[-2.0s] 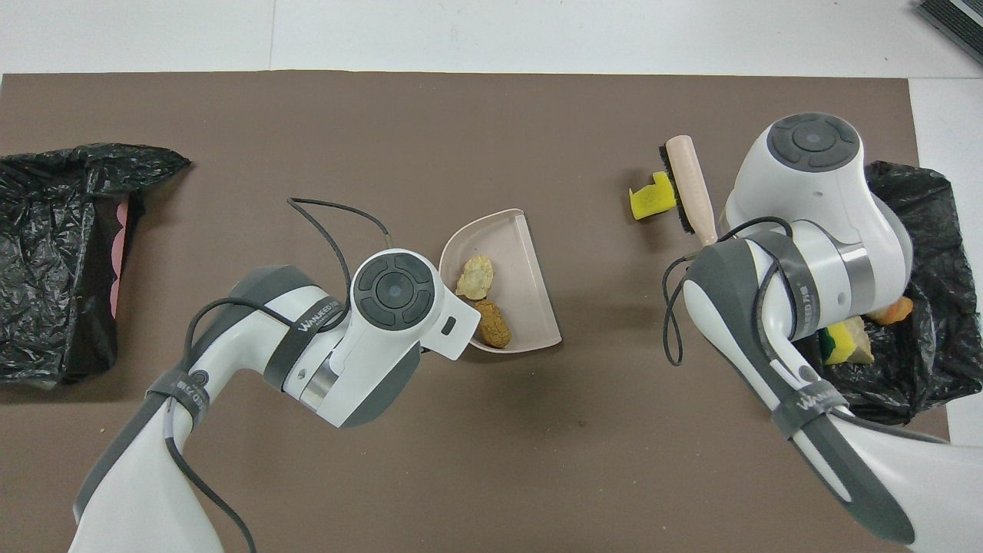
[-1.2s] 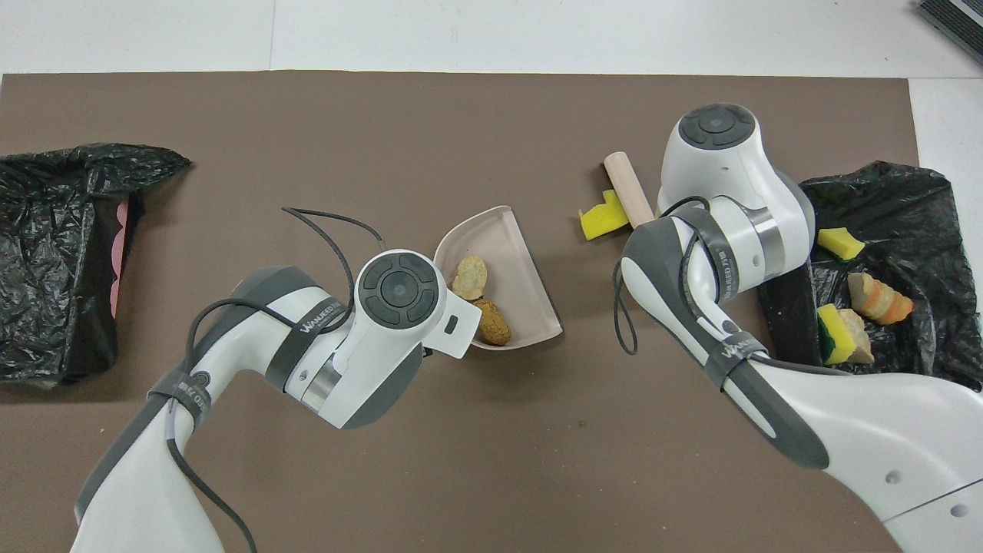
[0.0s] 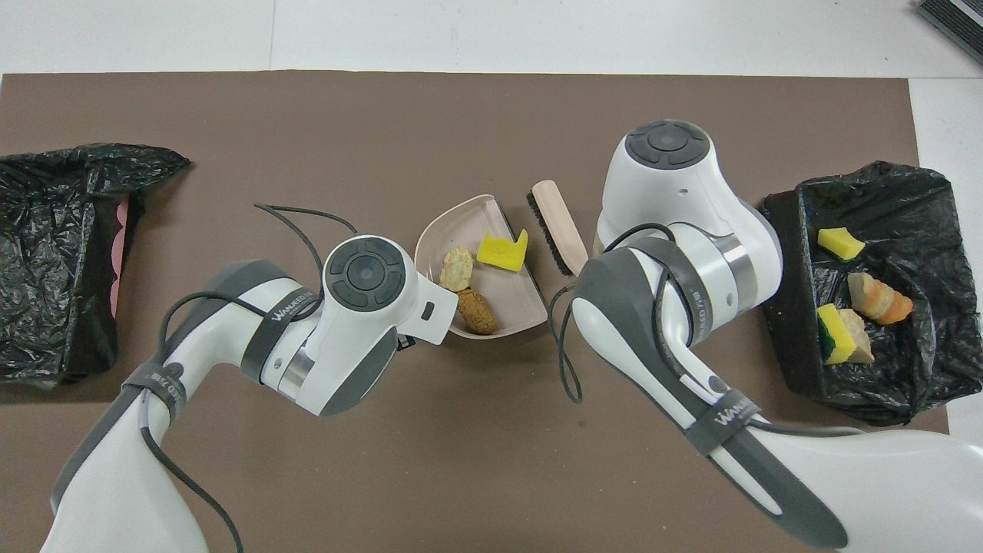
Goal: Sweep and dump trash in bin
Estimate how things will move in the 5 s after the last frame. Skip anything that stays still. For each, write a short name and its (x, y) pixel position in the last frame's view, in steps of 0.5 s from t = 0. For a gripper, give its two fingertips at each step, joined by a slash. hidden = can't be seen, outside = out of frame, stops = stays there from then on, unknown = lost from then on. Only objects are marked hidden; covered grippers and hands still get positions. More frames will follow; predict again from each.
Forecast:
beige dustpan: (465, 273) (450, 251) (397, 233) (306, 222) (190, 230) (68, 259) (3, 283) hidden hidden hidden hidden
beige hand brush: (579, 273) (592, 274) (566, 311) (526, 392) (508, 446) (495, 466) (485, 476) stops
yellow sponge piece: (501, 250) (479, 225) (429, 207) (345, 197) (235, 206) (110, 235) (20, 259) (2, 258) (10, 253) (21, 244) (17, 237)
pale bread piece: (456, 269) (438, 246) (387, 229) (298, 217) (187, 222) (115, 232) hidden hidden hidden (48, 274) (54, 275)
brown nugget: (476, 312) (459, 290) (404, 273) (309, 265) (190, 277) (68, 306) (0, 326) hidden hidden (54, 318) (54, 324)
robot's left gripper: (396, 315)/(389, 298) (388, 297)/(380, 280) (326, 270)/(321, 252) (216, 250)/(213, 230) (97, 253)/(97, 231) outside outside outside outside outside outside
robot's right gripper: (615, 319)/(600, 326) (643, 320)/(626, 327) (579, 368)/(561, 371) (535, 460)/(516, 462) (520, 524)/(502, 526) (502, 534)/(485, 535) (497, 544)/(480, 545) (505, 539)/(480, 540) (508, 500)/(453, 497) (568, 387)/(510, 373) (674, 296)/(613, 284)

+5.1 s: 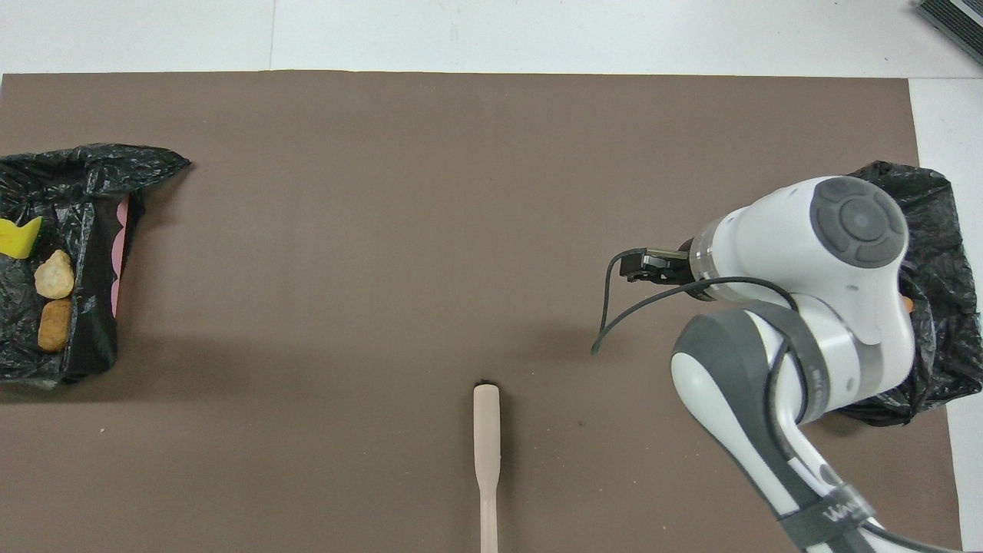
beige dustpan: hidden (91, 237) (157, 238) (282, 241) (392, 242) (444, 234) (448, 227) stops
robot's left gripper: outside outside (81, 311)/(62, 296) (254, 322)/(233, 315) (388, 324)/(368, 318) (443, 312)/(424, 309) (456, 295)/(437, 296) (464, 289)/(431, 293) (421, 258)/(364, 267) (303, 235)/(240, 238) (172, 237)/(100, 230)
robot's right gripper: (691, 286)/(629, 275) (752, 257)/(683, 244) (796, 246)/(721, 228) (847, 255)/(764, 236) (917, 266)/(827, 240) (959, 277)/(866, 258) stops

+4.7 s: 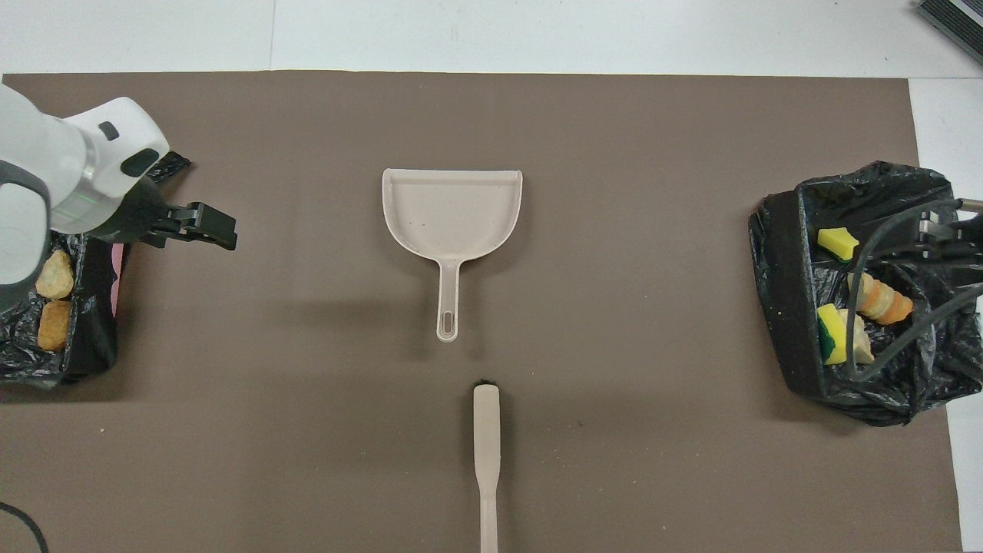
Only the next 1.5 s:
robot's left gripper: (234, 239)/(169, 238) (117, 237)/(44, 236) (154, 236)/(80, 229) (131, 246)/(49, 240)

